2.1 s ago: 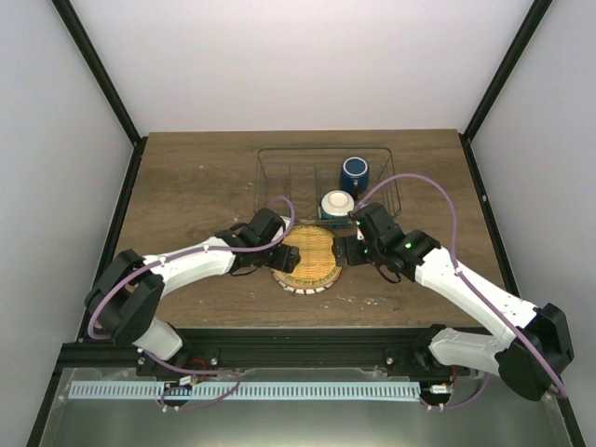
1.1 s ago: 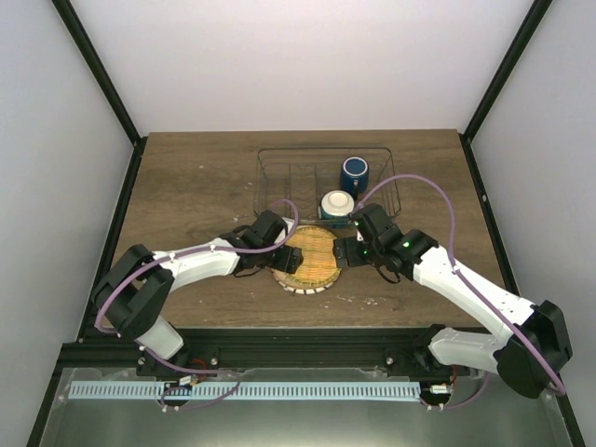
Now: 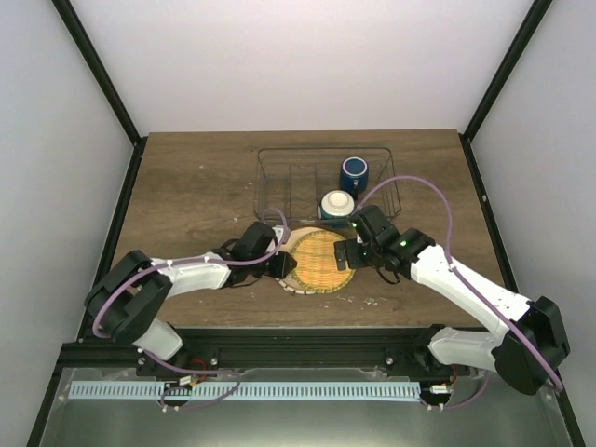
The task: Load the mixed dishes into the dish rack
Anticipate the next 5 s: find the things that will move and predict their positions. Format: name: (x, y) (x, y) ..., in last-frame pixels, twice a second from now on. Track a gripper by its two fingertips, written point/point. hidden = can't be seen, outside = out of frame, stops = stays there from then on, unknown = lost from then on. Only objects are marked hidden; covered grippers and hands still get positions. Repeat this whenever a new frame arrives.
yellow woven plate: (322, 262) (311, 265) (301, 265) (304, 265) (306, 271) (307, 276) (307, 254) (310, 177) (306, 130) (305, 159) (304, 169)
robot's left gripper: (292, 264)/(295, 264) (283, 258)/(283, 258) (273, 259)/(273, 259) (274, 259)/(274, 259) (275, 264)/(275, 264) (275, 267)/(275, 267) (259, 256)/(282, 264) (245, 255)/(270, 263) (244, 257)/(269, 264) stops
robot's right gripper: (335, 254)/(369, 249) (326, 252)/(359, 246) (324, 262)/(355, 255) (317, 267)/(343, 258) (313, 275)/(324, 263) (315, 272)/(316, 271) (315, 250)/(315, 249) (320, 168)/(321, 167) (317, 124)/(318, 122) (312, 150)/(312, 149) (312, 161)/(312, 159)

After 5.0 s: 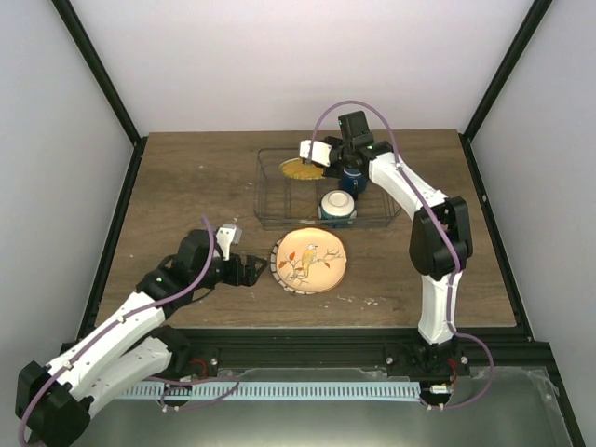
yellow woven plate: (304, 170) (297, 183) (301, 183) stops
peach plate with bird design: (311, 260) (311, 260) (311, 260) (311, 260) (311, 260) (311, 260) (311, 260) (314, 260) (320, 261) (322, 269) (315, 271)
white plate with blue stripes: (306, 262) (306, 262) (306, 262) (306, 262) (306, 262) (306, 262) (306, 262) (306, 262) (311, 263) (319, 260) (321, 268)
robot's left gripper: (240, 258)/(267, 263) (239, 258)/(266, 263) (242, 258)/(268, 263) (250, 265)/(276, 268) (262, 257)/(284, 262) (269, 260)/(291, 266) (273, 261)/(293, 267) (281, 261)/(298, 265) (289, 261)/(295, 262) (294, 262)/(294, 262) (285, 265)/(285, 265)
robot's right gripper: (312, 161)/(312, 160) (300, 176)/(301, 173) (302, 179)/(306, 152) (296, 183)/(312, 148) (332, 220)/(354, 211) (348, 233)/(379, 229) (351, 237)/(383, 234) (350, 237)/(383, 234) (348, 239)/(381, 236) (343, 245)/(377, 243) (336, 246)/(368, 246)

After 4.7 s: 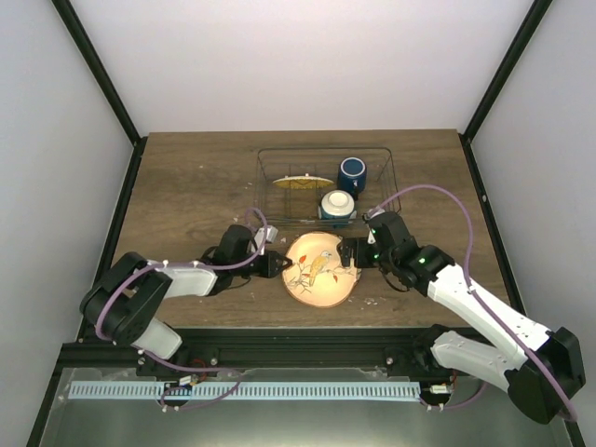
peach plate with bird design: (321, 270) (310, 271) (304, 272) (302, 271) (300, 273) (301, 266) (303, 247) (304, 226) (302, 204) stops
robot's left gripper: (291, 262)/(291, 262) (280, 266)/(280, 266) (272, 264)/(272, 264) (271, 264)/(271, 264) (270, 264)/(270, 264) (267, 262)/(274, 264) (249, 258)/(273, 263) stops
robot's right gripper: (338, 247)/(370, 246) (335, 249)/(367, 249) (324, 262)/(351, 259) (314, 268)/(328, 261) (314, 268)/(316, 267) (310, 266)/(313, 265) (314, 248)/(317, 245) (318, 218)/(321, 213) (314, 199)/(315, 194) (310, 196)/(310, 190) (305, 197)/(306, 192)

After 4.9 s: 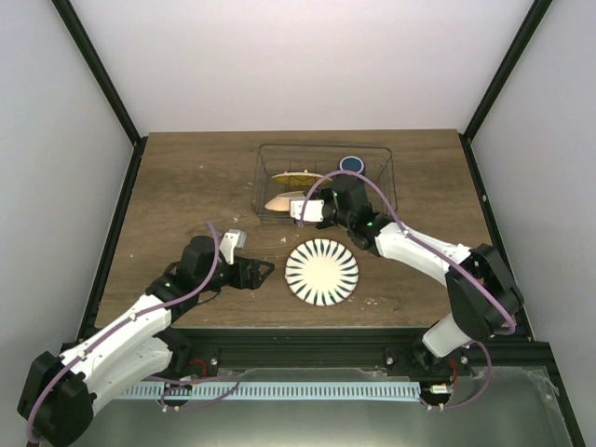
white plate with blue stripes: (321, 272) (321, 272) (321, 272) (321, 272) (321, 272) (321, 272) (321, 272) (323, 272) (328, 274) (329, 283) (300, 283)
teal and white bowl: hidden hidden (339, 201) (351, 200) stops
robot's left gripper: (251, 261)/(274, 267) (251, 262)/(274, 267) (252, 263)/(275, 268) (253, 264)/(275, 269) (254, 263)/(277, 269) (255, 264)/(277, 269) (260, 270)/(284, 272) (282, 265)/(302, 268) (296, 264)/(303, 265) (304, 268)/(304, 268) (267, 266)/(267, 266)
robot's right gripper: (306, 197)/(306, 192) (307, 191)/(307, 186) (305, 185)/(306, 180) (309, 190)/(310, 185) (304, 196)/(308, 180) (297, 207)/(303, 188) (317, 205)/(332, 191) (331, 227)/(350, 217) (346, 233)/(366, 225) (334, 251)/(364, 241) (326, 257)/(357, 250)

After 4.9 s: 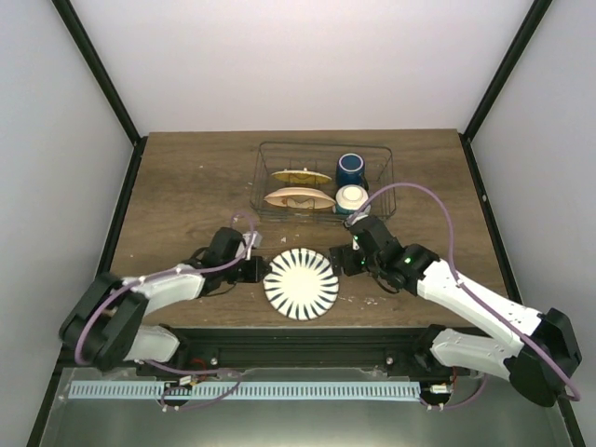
white plate with blue stripes: (301, 284) (294, 277) (289, 275) (288, 276) (296, 261) (300, 238) (300, 221) (302, 219) (304, 218) (301, 216) (299, 214)
robot's left gripper: (271, 269)/(271, 269) (259, 261)/(259, 261) (256, 263)/(256, 263) (253, 264)/(261, 264) (242, 259)/(267, 260) stops
robot's right gripper: (328, 255)/(360, 248) (311, 267)/(338, 260) (303, 271)/(308, 270) (302, 271)/(304, 270) (309, 255)/(311, 252) (314, 237)/(317, 233) (316, 216)/(317, 211) (316, 217)/(317, 213) (316, 218)/(316, 214) (313, 215)/(313, 211) (308, 215)/(309, 211)

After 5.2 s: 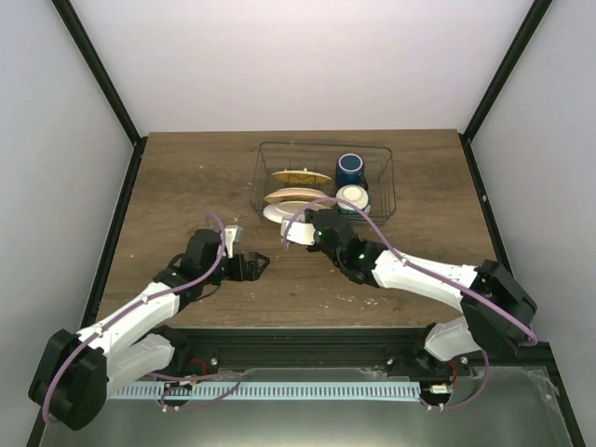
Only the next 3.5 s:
robot's left gripper: (244, 259)/(269, 260) (246, 258)/(270, 260) (246, 259)/(270, 260) (246, 259)/(270, 261) (246, 259)/(270, 261) (248, 254)/(273, 255) (240, 209)/(266, 208) (200, 190)/(223, 177)
robot's right gripper: (306, 214)/(306, 211) (299, 210)/(300, 206) (302, 211)/(303, 204) (299, 217)/(303, 199) (301, 218)/(307, 192) (306, 219)/(324, 187) (340, 170)/(375, 151) (429, 155)/(465, 161)

